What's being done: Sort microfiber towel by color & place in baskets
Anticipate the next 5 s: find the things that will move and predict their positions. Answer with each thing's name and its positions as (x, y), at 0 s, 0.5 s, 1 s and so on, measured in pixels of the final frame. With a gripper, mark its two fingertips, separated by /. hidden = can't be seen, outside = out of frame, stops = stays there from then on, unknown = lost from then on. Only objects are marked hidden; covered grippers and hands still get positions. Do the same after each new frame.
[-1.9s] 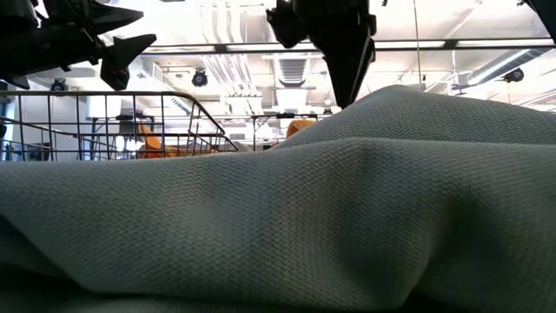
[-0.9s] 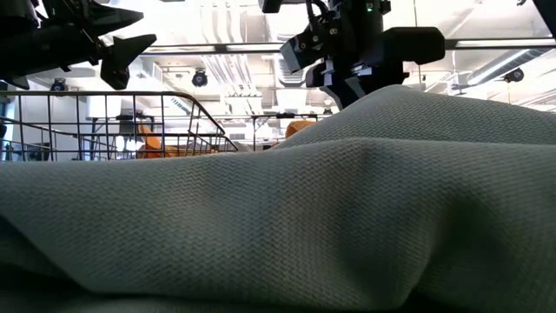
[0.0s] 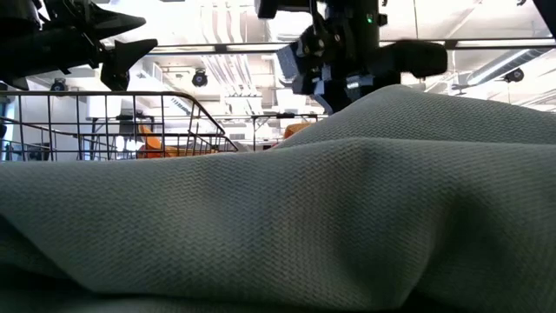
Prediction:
orange microfiber towel: (326, 149) (328, 150) (328, 150) (322, 144) (282, 109) (258, 87) (247, 79) (246, 68) (233, 56) (213, 57) (174, 59)
left gripper: (146, 21)/(158, 42) (146, 21)/(158, 42) (146, 21)/(158, 42) (146, 21)/(158, 42) (145, 20)/(157, 41) (145, 20)/(157, 41) (145, 20)/(157, 41) (146, 22)/(158, 41) (149, 31)/(159, 50) (153, 52)/(161, 68) (154, 61)/(162, 76)
right gripper: (350, 149)/(376, 147) (358, 160)/(367, 159) (358, 160)/(363, 159) (353, 128)/(358, 127) (297, 52)/(300, 57) (262, 9)/(265, 13) (251, 1)/(255, 3) outside outside outside outside

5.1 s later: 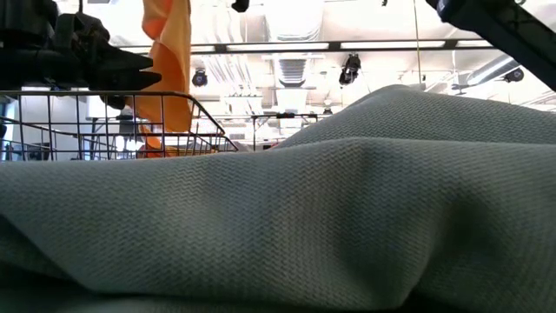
orange microfiber towel: (165, 59) (175, 78) (180, 92) (184, 102) (188, 113) (190, 118) (192, 122) (195, 129) (190, 130) (184, 132) (182, 132)
right gripper: outside (182, 0)/(185, 2) (187, 13)/(191, 17) (190, 36)/(193, 40) (192, 58)/(195, 63) (194, 67)/(196, 73) (201, 77)/(204, 82) (215, 100)/(221, 103) (197, 82)/(203, 88) (178, 64)/(184, 73) (219, 94)/(225, 103)

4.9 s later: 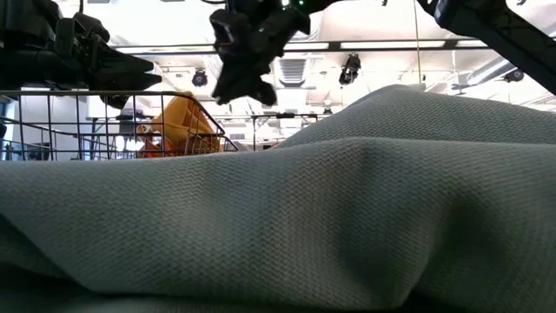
left gripper: (154, 65)/(162, 79) (154, 65)/(162, 79) (154, 64)/(162, 78) (154, 63)/(162, 77) (155, 63)/(163, 77) (155, 64)/(163, 79) (156, 64)/(163, 80) (156, 66)/(164, 81) (158, 74)/(166, 89) (161, 56)/(169, 75) (162, 42)/(171, 63)
right gripper: (212, 96)/(218, 104) (245, 84)/(254, 96) (263, 20)/(273, 41) outside outside outside outside outside outside outside outside

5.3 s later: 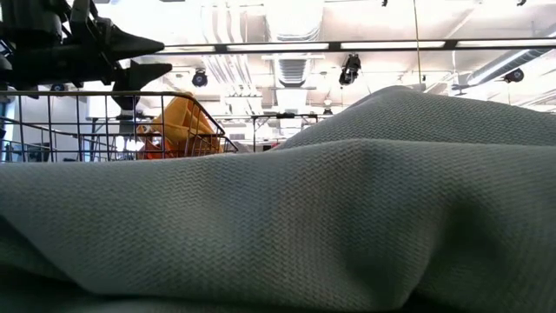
gray towel with teal trim: hidden hidden hidden hidden hidden hidden hidden (339, 42) (287, 37) (233, 35) (204, 35)
left gripper: (164, 46)/(173, 67) (166, 48)/(173, 68) (166, 48)/(173, 68) (166, 48)/(173, 68) (166, 48)/(173, 68) (166, 48)/(173, 68) (168, 52)/(175, 71) (171, 58)/(178, 76) (170, 46)/(178, 63) (167, 43)/(177, 58) (174, 57)/(180, 70)

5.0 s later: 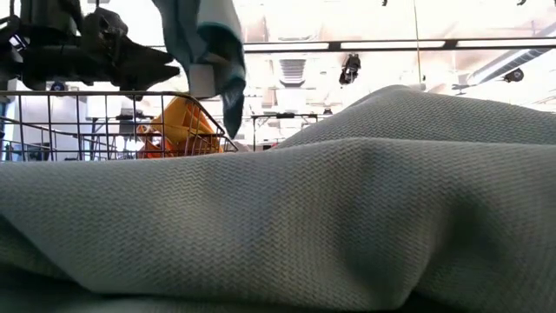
gray towel with teal trim: (204, 35) (179, 57) (154, 78) (145, 92) (142, 98) (138, 104) (133, 112) (127, 115) (119, 108) (115, 103) hidden
left gripper: (174, 57)/(180, 70) (175, 66)/(179, 77) (176, 76)/(178, 83) (177, 81)/(177, 87) (178, 83)/(177, 89) (179, 85)/(177, 92) (179, 87)/(176, 94) (179, 85)/(174, 92) (179, 64)/(173, 70) (184, 51)/(179, 56) (195, 60)/(192, 70)
right gripper: outside outside (144, 5)/(149, 10) (154, 16)/(159, 21) (150, 19)/(155, 24) (186, 32)/(192, 39) (257, 60)/(266, 70) (319, 64)/(327, 70) (356, 33)/(362, 33) (374, 16)/(381, 16) outside

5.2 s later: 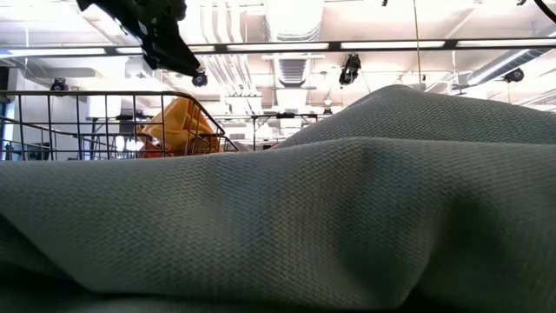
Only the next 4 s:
left gripper: (200, 64)/(197, 76) (215, 51)/(211, 58) outside outside outside outside outside outside outside

